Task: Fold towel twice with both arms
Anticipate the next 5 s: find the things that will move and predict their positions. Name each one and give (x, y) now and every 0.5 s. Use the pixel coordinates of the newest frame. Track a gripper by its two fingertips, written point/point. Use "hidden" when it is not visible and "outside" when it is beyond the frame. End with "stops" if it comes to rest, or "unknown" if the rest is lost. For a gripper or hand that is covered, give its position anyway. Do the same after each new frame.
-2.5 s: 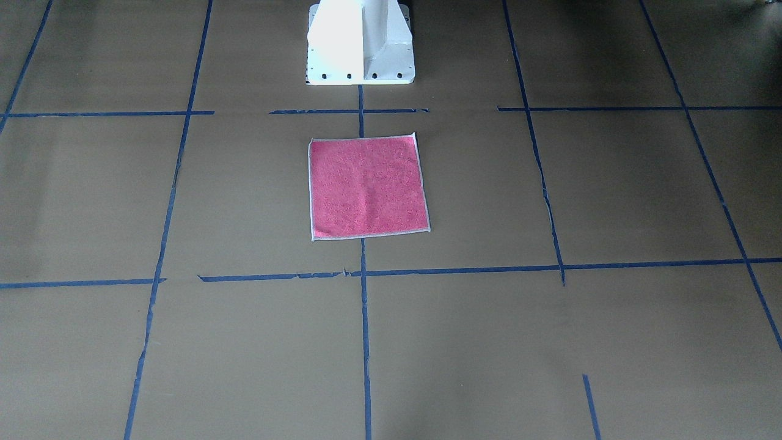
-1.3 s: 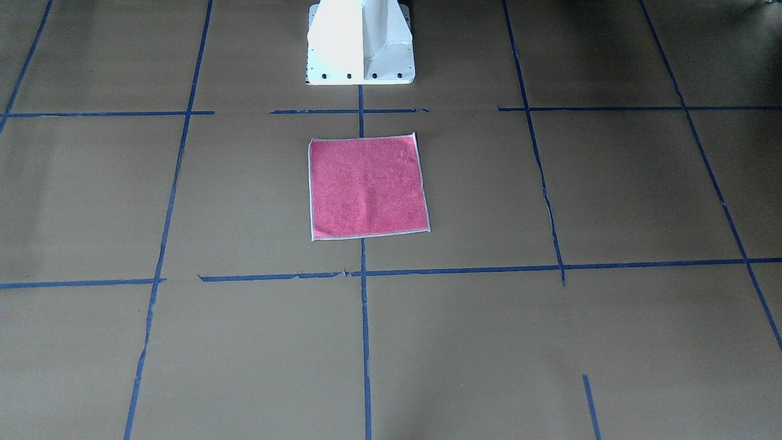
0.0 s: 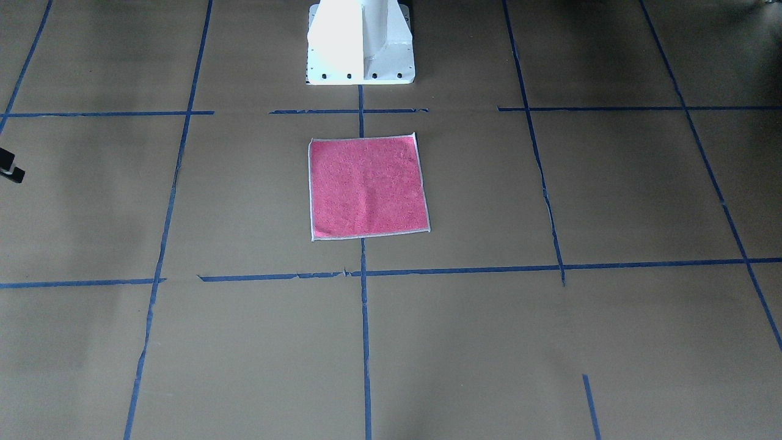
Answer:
robot's left gripper: outside outside outside/(774, 154) outside/(753, 163) (687, 173)/(647, 171) (563, 164)/(527, 169) (497, 152)/(462, 159) (448, 134)/(415, 144) (430, 128)/(399, 138) (423, 135)/(401, 142) (410, 139)/(410, 139)
robot's right gripper: (15, 179)/outside (125, 176)/(82, 173) (250, 165)/(211, 158) (321, 151)/(286, 141) (326, 153)/(293, 142) (326, 150)/(299, 141) (321, 147)/(309, 142) (316, 143)/(316, 143) stops

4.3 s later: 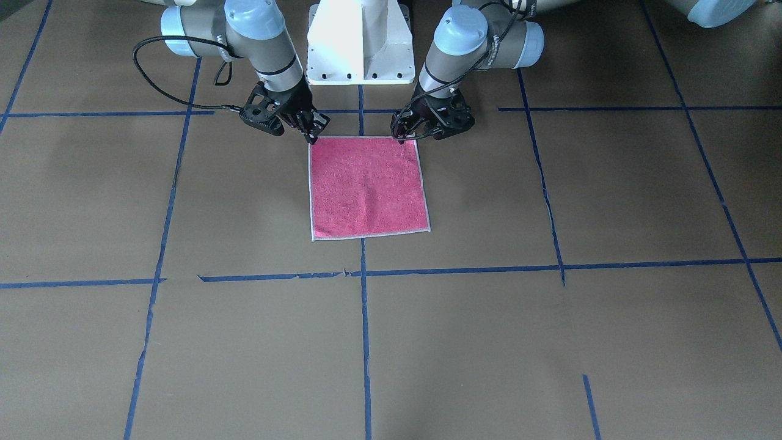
pink and grey towel: (368, 187) (365, 185) (363, 183) (360, 184) (356, 186) (355, 191) (356, 201) stops
robot's left gripper: (426, 132)/(399, 141) (415, 139)/(407, 141) (408, 137)/(408, 137) (401, 130)/(401, 130) (403, 140)/(402, 140) (413, 167)/(412, 167) (416, 180)/(416, 180) (416, 191)/(416, 191) (422, 201)/(412, 206) (428, 197)/(407, 207) (421, 182)/(402, 194)
robot's right gripper: (315, 141)/(315, 141) (315, 141)/(314, 141) (312, 137)/(312, 137) (308, 127)/(307, 127) (303, 129)/(303, 129) (294, 164)/(294, 164) (299, 195)/(299, 195) (300, 202)/(297, 200) (302, 206)/(293, 199) (304, 207)/(284, 192) (288, 208)/(265, 191)

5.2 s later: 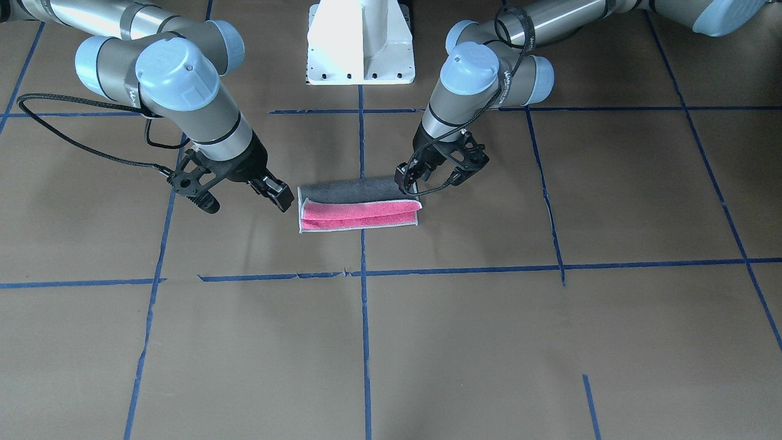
robot's left gripper: (422, 179)/(403, 191) (421, 174)/(402, 188) (418, 169)/(399, 183) (410, 173)/(403, 178) (411, 177)/(411, 177) (417, 175)/(417, 175) (384, 182)/(383, 182) (336, 184)/(335, 184) (312, 190)/(305, 191) (325, 175)/(288, 174) (391, 166)/(350, 164)
robot's right gripper: (286, 208)/(263, 191) (286, 207)/(261, 189) (285, 206)/(252, 182) (284, 204)/(251, 181) (280, 204)/(248, 180) (275, 199)/(243, 176) (248, 194)/(216, 171) (224, 197)/(192, 174) (219, 194)/(187, 171) (217, 193)/(185, 171) (164, 199)/(128, 181)

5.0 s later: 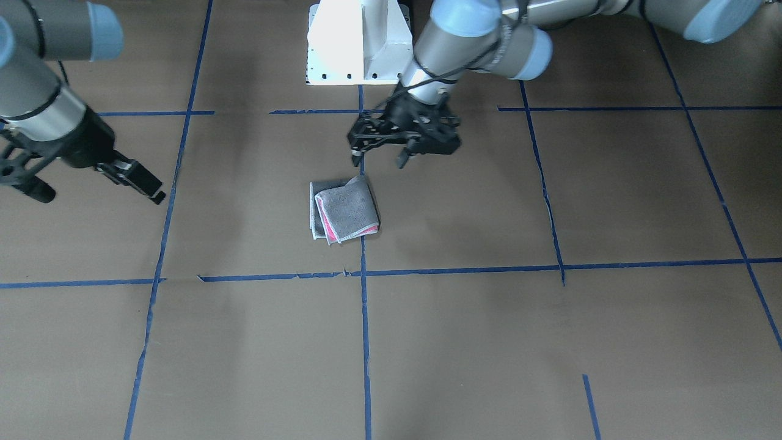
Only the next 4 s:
robot's left gripper: (391, 166)/(350, 164) (521, 182)/(480, 176) (684, 194)/(638, 184) outside/(769, 161) outside outside/(772, 124) stops
robot's right gripper: (164, 199)/(128, 181) (53, 202)/(10, 189) outside outside outside outside outside outside outside

